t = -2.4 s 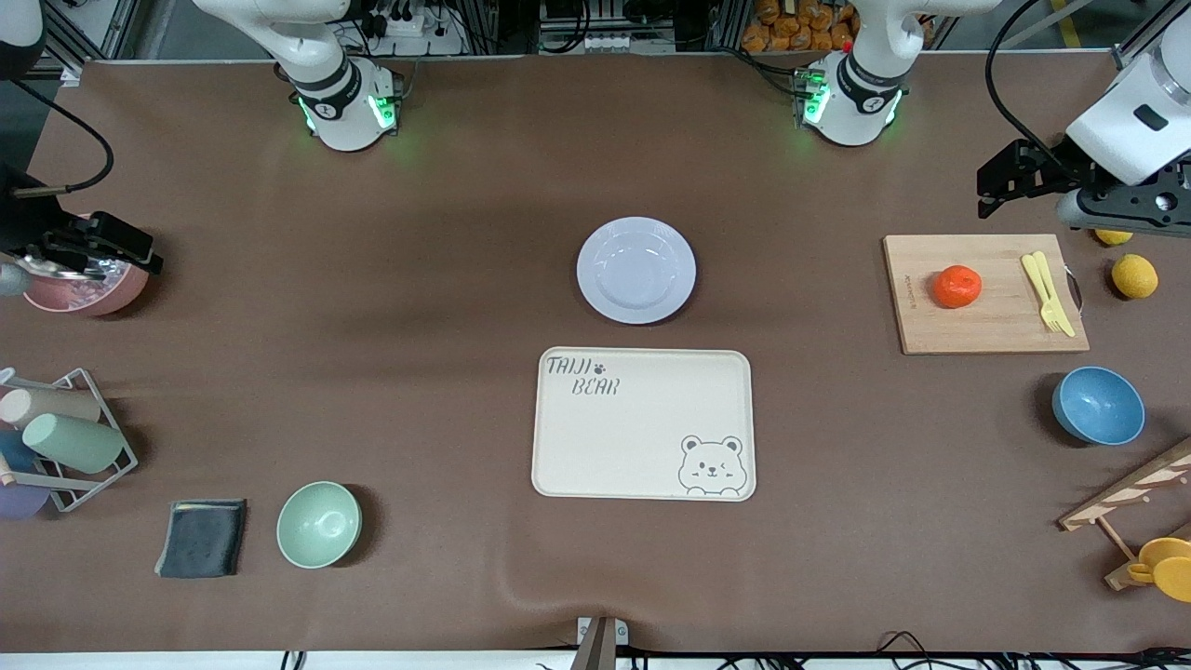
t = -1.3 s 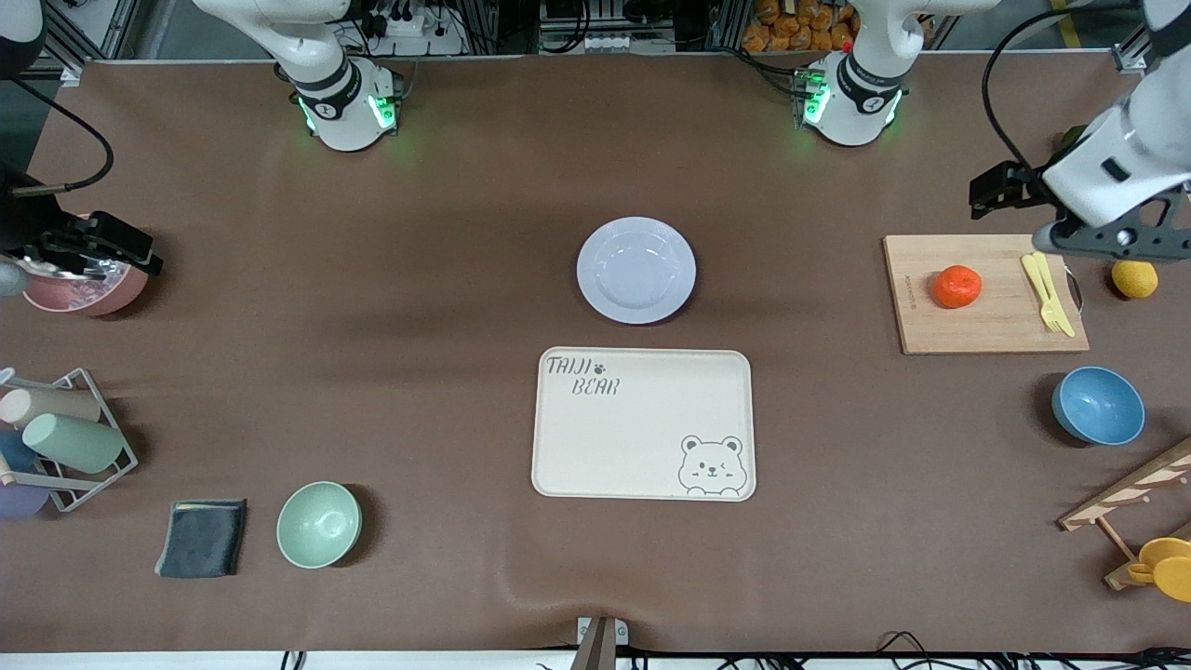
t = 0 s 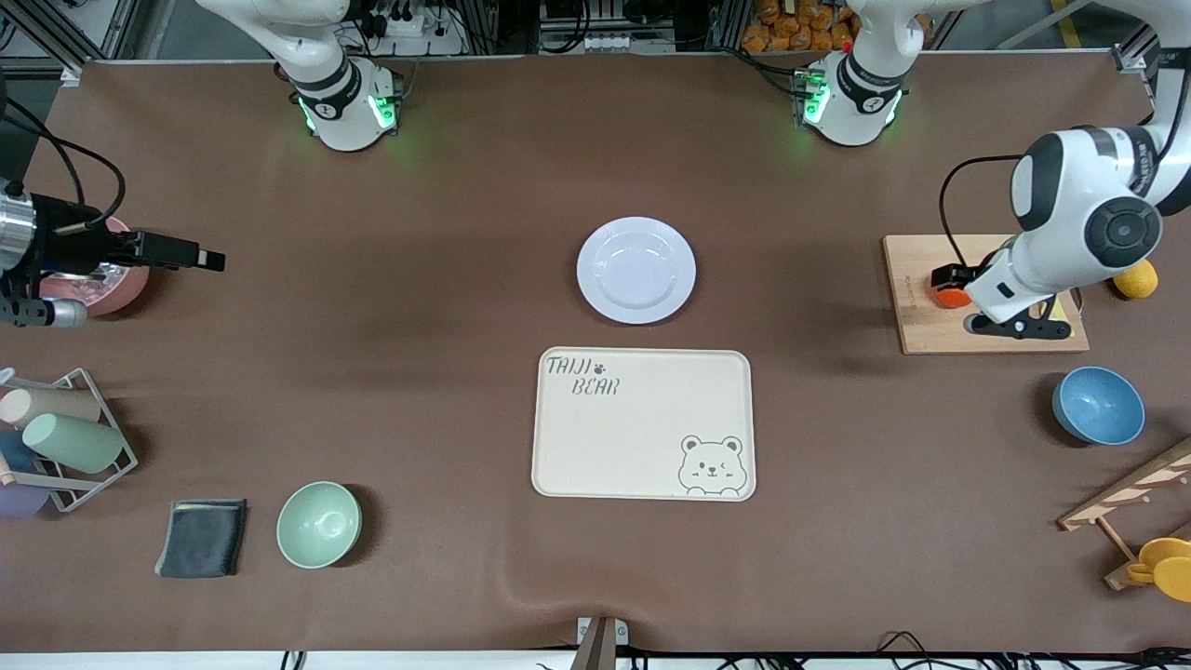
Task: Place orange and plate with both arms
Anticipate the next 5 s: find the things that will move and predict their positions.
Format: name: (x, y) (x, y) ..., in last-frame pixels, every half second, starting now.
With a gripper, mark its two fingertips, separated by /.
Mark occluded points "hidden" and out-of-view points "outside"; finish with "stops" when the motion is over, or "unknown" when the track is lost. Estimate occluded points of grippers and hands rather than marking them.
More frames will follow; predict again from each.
orange: (956, 287) (956, 287) (956, 287) (956, 287) hidden (903, 307) hidden hidden hidden hidden hidden
robot's left gripper: (942, 286)/(999, 290) (942, 286)/(996, 292) (933, 279)/(984, 286) (939, 287)/(978, 294) (938, 296)/(981, 305) (865, 304)/(911, 311) (729, 293)/(773, 294) (627, 256)/(666, 256) (623, 258)/(659, 259) (617, 265)/(652, 267) (604, 277)/(651, 277)
robot's right gripper: (180, 262)/(223, 263) (219, 263)/(247, 264) (264, 276)/(286, 280) (307, 280)/(324, 288) (348, 289)/(366, 293) (398, 287)/(421, 290) (433, 287)/(450, 287) (469, 284)/(490, 284) (476, 287)/(496, 284) stops

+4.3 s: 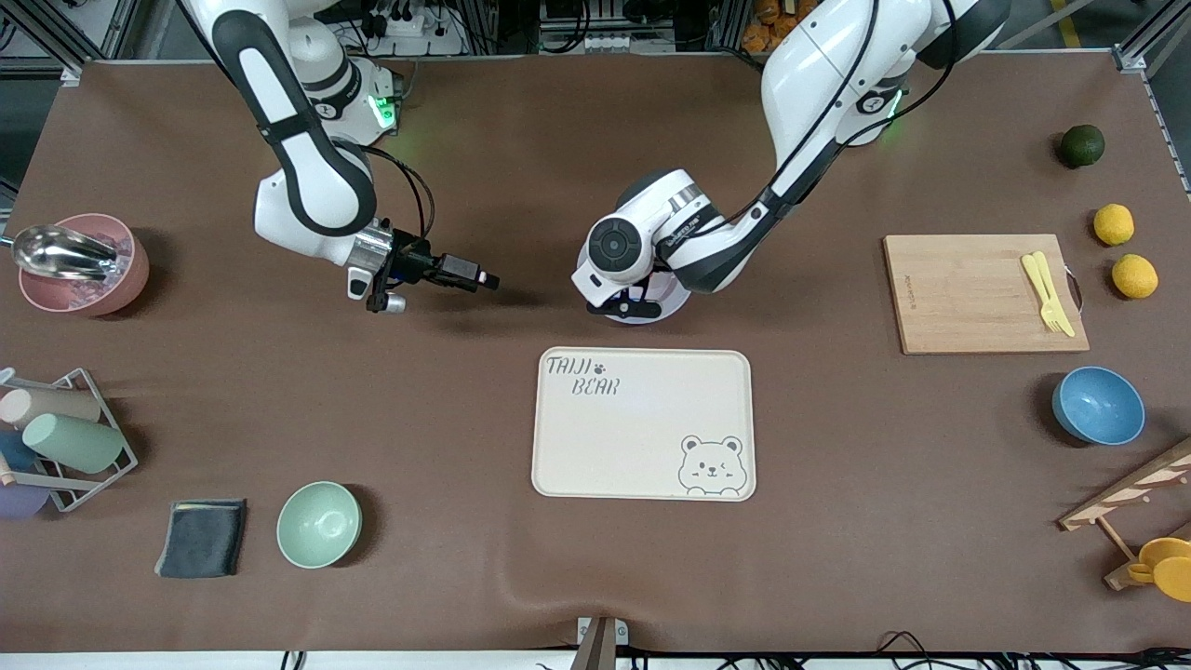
orange: hidden hidden hidden (633, 270) (633, 270) (633, 270) (633, 270) (640, 274) (651, 290) (664, 298) (660, 350)
white plate: (636, 270) (636, 270) (636, 270) (636, 270) (636, 270) (636, 270) (636, 270) (641, 270) (647, 272) (660, 279) (659, 328)
robot's left gripper: (617, 264)/(653, 266) (606, 271)/(652, 271) (653, 309)/(709, 303) (774, 329)/(839, 323) (891, 289)/(965, 288) (991, 223)/(1074, 230) (990, 206)/(1073, 215) (986, 205)/(1068, 213) (982, 205)/(1063, 213) (971, 203)/(1052, 213) (966, 202)/(1047, 213)
robot's right gripper: (478, 286)/(498, 284) (485, 284)/(506, 281) (492, 285)/(512, 281) (525, 276)/(543, 270) (561, 272)/(578, 267) (566, 279)/(581, 274) (580, 275)/(591, 272) (594, 272)/(595, 272) (599, 274)/(600, 273) (613, 269)/(614, 268) (604, 309)/(605, 309)

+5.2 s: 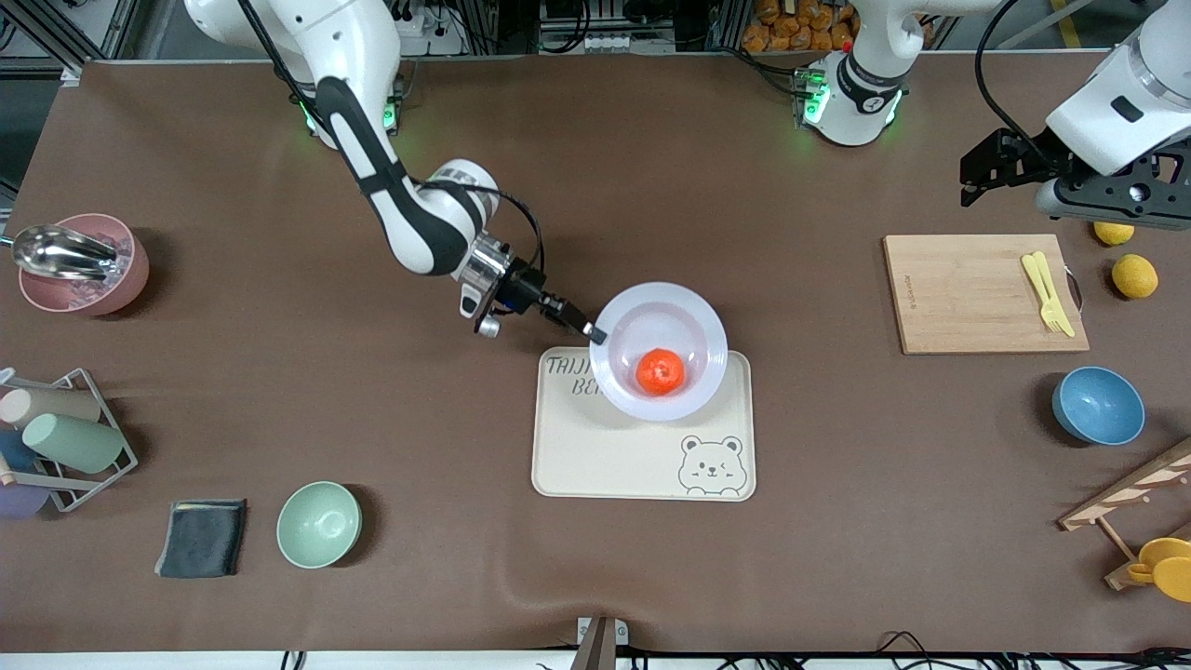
orange: (659, 372) (638, 422) (640, 439) stops
white plate: (659, 350) (638, 401) (640, 421) stops
robot's left gripper: (965, 202)/(1046, 212) (960, 201)/(1041, 212) (957, 200)/(1038, 212) (956, 200)/(1037, 212) (951, 200)/(1032, 211) (953, 200)/(1035, 209) (960, 202)/(1041, 209) (988, 202)/(1073, 207) stops
robot's right gripper: (605, 338)/(605, 338) (589, 388)/(590, 389) (591, 403)/(594, 405) (573, 402)/(584, 409) (556, 408)/(572, 423) (513, 426)/(532, 445) (404, 422)/(431, 438) (276, 395)/(316, 399) (157, 318)/(213, 318) (135, 272)/(207, 275) (136, 278)/(203, 280)

